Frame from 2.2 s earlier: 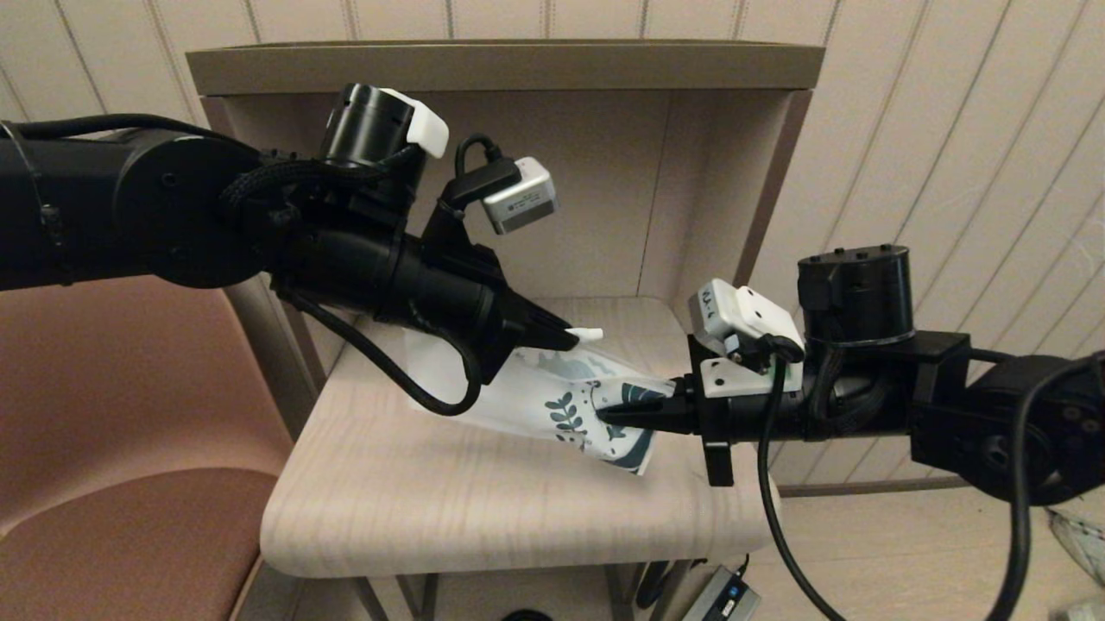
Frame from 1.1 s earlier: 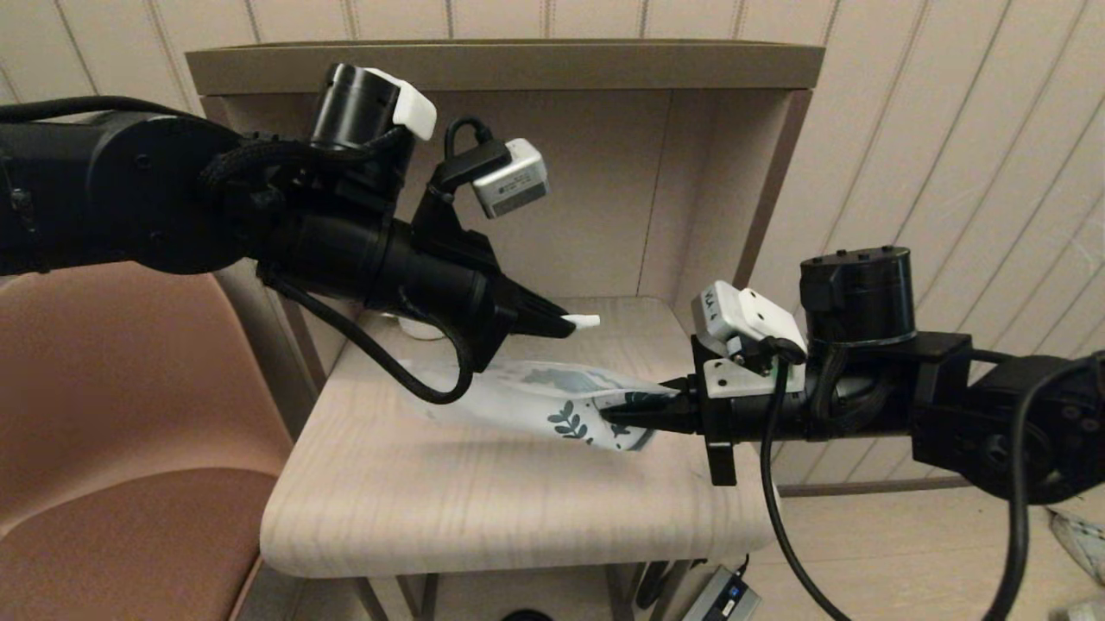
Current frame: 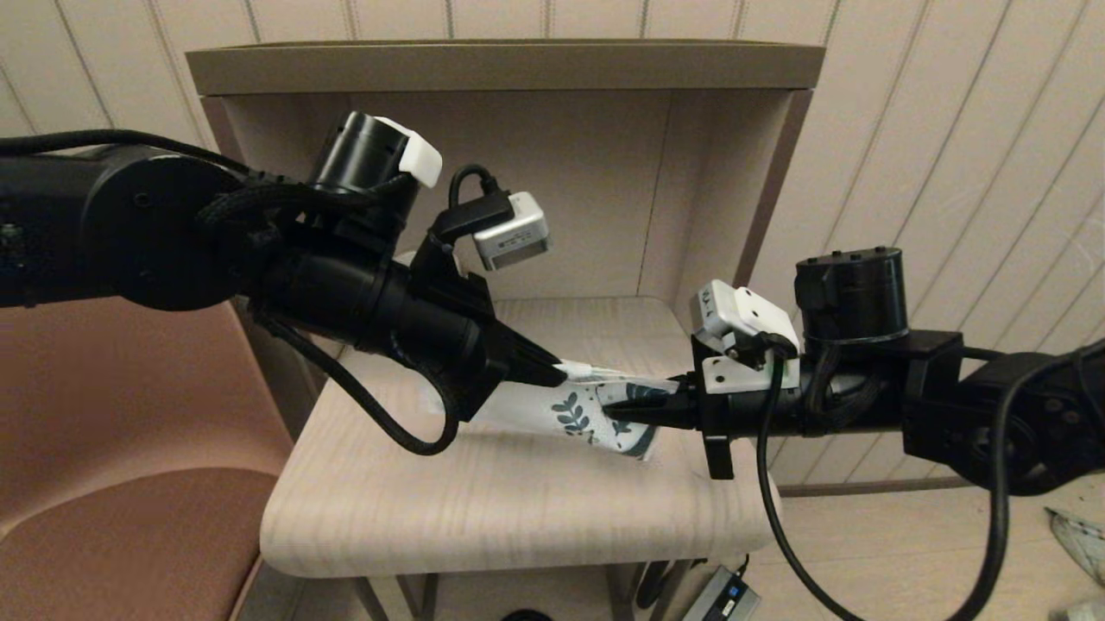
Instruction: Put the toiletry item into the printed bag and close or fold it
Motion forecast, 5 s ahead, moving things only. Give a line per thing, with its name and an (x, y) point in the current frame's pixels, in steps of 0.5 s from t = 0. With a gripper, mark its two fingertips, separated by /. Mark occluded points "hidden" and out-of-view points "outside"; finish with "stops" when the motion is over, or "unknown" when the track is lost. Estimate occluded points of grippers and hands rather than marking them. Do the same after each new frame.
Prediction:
white leaf-print zip bag: (539, 404) (535, 400) (535, 402) (535, 400) (535, 400) (535, 400) (536, 402) (532, 403) (542, 397) (542, 388) (547, 376)
small white toiletry tube: (554, 366) (557, 360) (545, 373) (553, 366) (557, 367) (558, 366) (559, 367) (556, 378) (565, 374) (575, 367) (582, 361)
robot's left gripper: (564, 368)/(565, 370) (566, 355)/(567, 357) (551, 378)/(552, 381) (564, 365)/(564, 368) (567, 370)/(568, 373) (564, 359)/(574, 382) (557, 333)/(585, 396) (547, 299)/(585, 380) (453, 319)/(481, 384) (377, 338)/(377, 339) (358, 383)/(359, 384)
robot's right gripper: (607, 412)/(607, 408) (607, 413)/(607, 409) (607, 411)/(607, 407) (606, 412)/(606, 409) (603, 413)/(603, 410) (601, 415)/(602, 411) (601, 416)/(602, 413) (603, 416)/(603, 412) (615, 407)/(615, 404) (625, 401)/(626, 397) (632, 393)/(633, 389)

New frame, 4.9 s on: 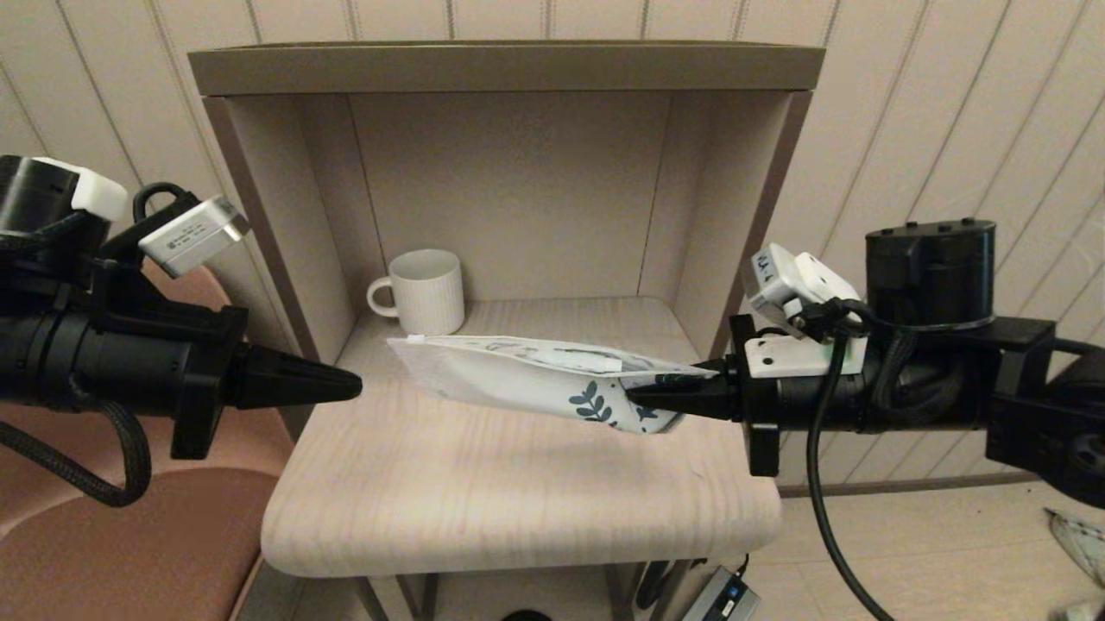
white leaf-print zip bag: (546, 381) (556, 345) (552, 366) (560, 379) (560, 389) (556, 393) (519, 398) (499, 387) (495, 390) stops
robot's left gripper: (357, 381)/(357, 382) (380, 354)/(380, 355) (401, 340)/(401, 341) (410, 335)/(410, 336) (414, 320)/(404, 358) (398, 300)/(386, 346) (417, 309)/(403, 363) (434, 333)/(416, 408) (433, 335)/(418, 397) (427, 365)/(427, 367) (427, 366)/(427, 368)
robot's right gripper: (631, 395)/(631, 392) (630, 368)/(631, 366) (633, 389)/(634, 387) (639, 412)/(639, 409) (638, 414)/(638, 411) (648, 421)/(648, 417) (601, 419)/(601, 416) (583, 408)/(584, 405) (581, 413)/(581, 410) (576, 418)/(577, 415) (576, 399)/(577, 396)

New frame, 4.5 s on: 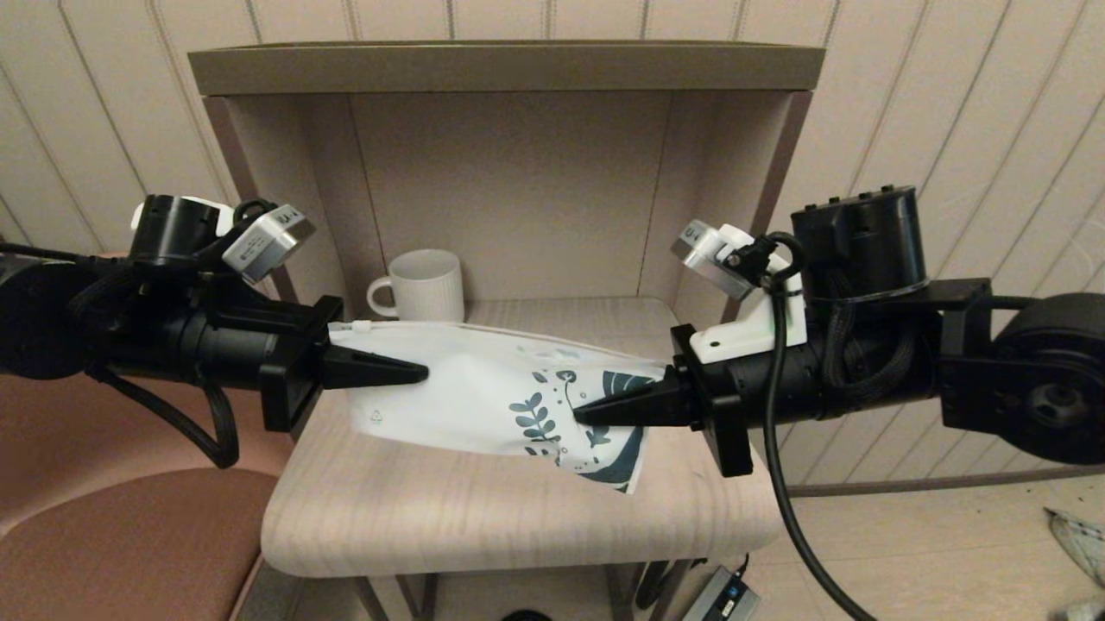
white leaf-print zip bag: (494, 397) (488, 389) (488, 382) (494, 374) (500, 373) (503, 383) (501, 389) (507, 397) (536, 418) (565, 403) (588, 409)
robot's left gripper: (427, 365)/(427, 367) (427, 366)/(427, 368) (429, 368)/(428, 369) (429, 369)/(428, 371) (435, 371)/(434, 372) (436, 372)/(435, 374) (436, 372)/(435, 374) (442, 380)/(442, 382) (479, 402)/(479, 404) (505, 378)/(505, 379) (537, 387)/(537, 389)
robot's right gripper: (576, 418)/(576, 415) (576, 396)/(577, 393) (567, 405)/(568, 403) (568, 405)/(573, 395) (588, 361)/(589, 359) (588, 390)/(589, 387) (574, 422)/(591, 378) (566, 401)/(594, 336) (514, 378)/(553, 311) (506, 401)/(541, 326) (511, 416)/(540, 329)

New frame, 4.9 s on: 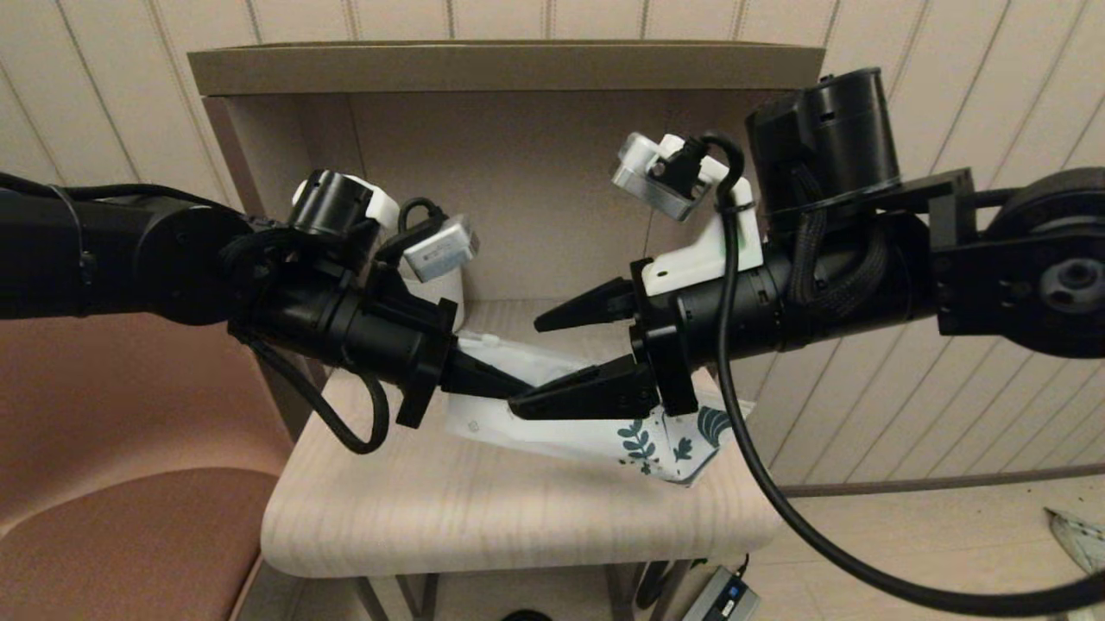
white leaf-print zip bag: (587, 409) (594, 412) (601, 415) (608, 418) (615, 420) (618, 429) (615, 427) (613, 424) (610, 421) (608, 418) (602, 412)
robot's left gripper: (534, 385)/(534, 387) (552, 394)/(552, 395) stops
robot's right gripper: (509, 411)/(539, 326) (508, 414)/(534, 330) (498, 403)/(528, 324) (499, 381)/(520, 330) (511, 357)/(513, 353) (535, 360)/(536, 355) (574, 379)/(575, 374) (654, 384)/(655, 380) (721, 401)/(721, 397) (737, 410)/(737, 406) (743, 412)/(744, 397)

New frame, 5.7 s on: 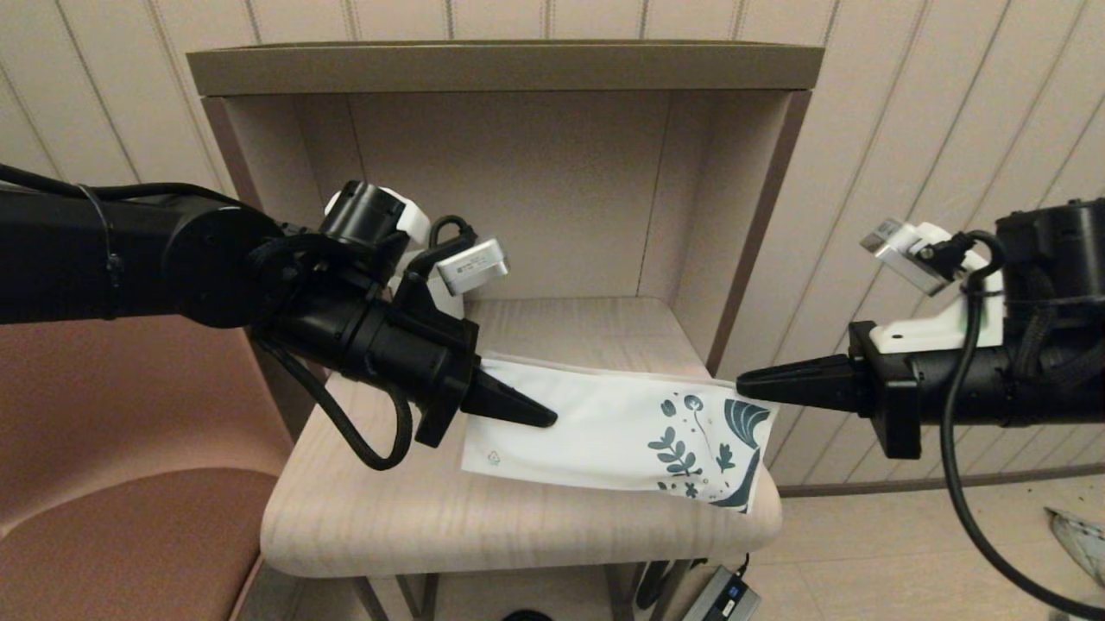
white leaf-print zip bag: (616, 431) (612, 432) (605, 431) (595, 427) (585, 418) (563, 386) (547, 369) (546, 392) stops
robot's left gripper: (552, 410)/(552, 412) (548, 414)/(548, 416) (547, 411)/(547, 413) (547, 411)/(548, 413) (527, 405)/(527, 407) (502, 366)/(502, 367) (507, 340)/(516, 347) (499, 326)/(519, 342) (489, 289)/(509, 306) (446, 280)/(447, 281) (137, 333)/(137, 335)
robot's right gripper: (743, 388)/(744, 385) (744, 393)/(745, 389) (743, 407)/(742, 403) (743, 430)/(741, 391) (747, 426)/(746, 371) (750, 415)/(750, 360) (749, 418)/(749, 360) (749, 420)/(749, 360) (750, 399)/(750, 370) (768, 371)/(768, 369) (918, 380)/(917, 377)

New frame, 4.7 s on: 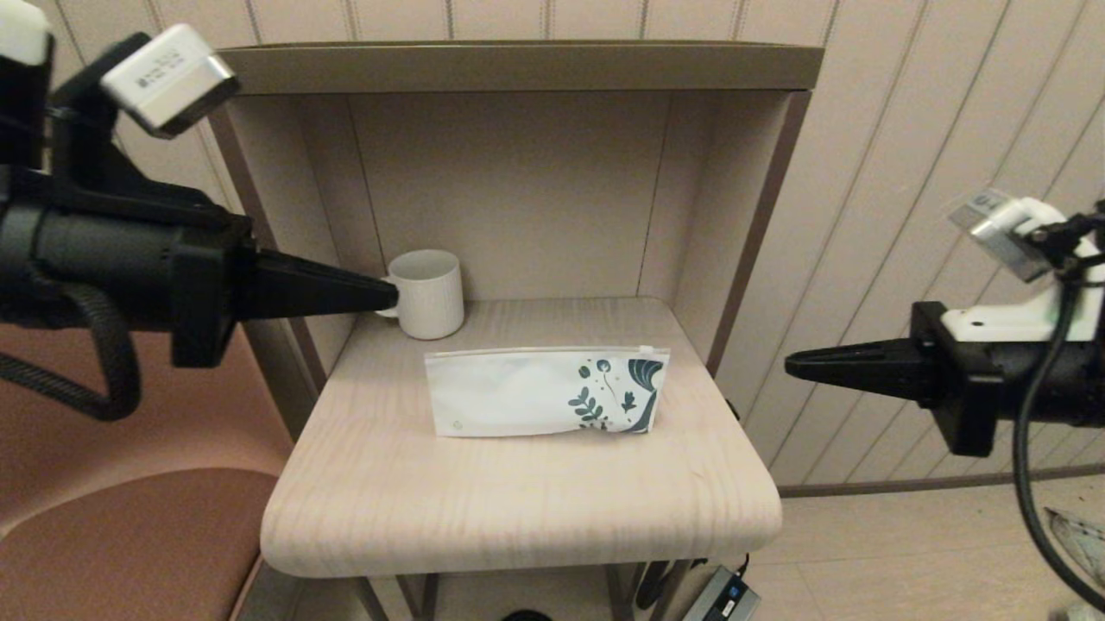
robot's left gripper: (395, 289)/(396, 290) outside outside outside outside outside outside outside stops
robot's right gripper: (790, 368)/(790, 365) (1008, 427)/(1008, 425) outside outside outside outside outside outside outside outside outside

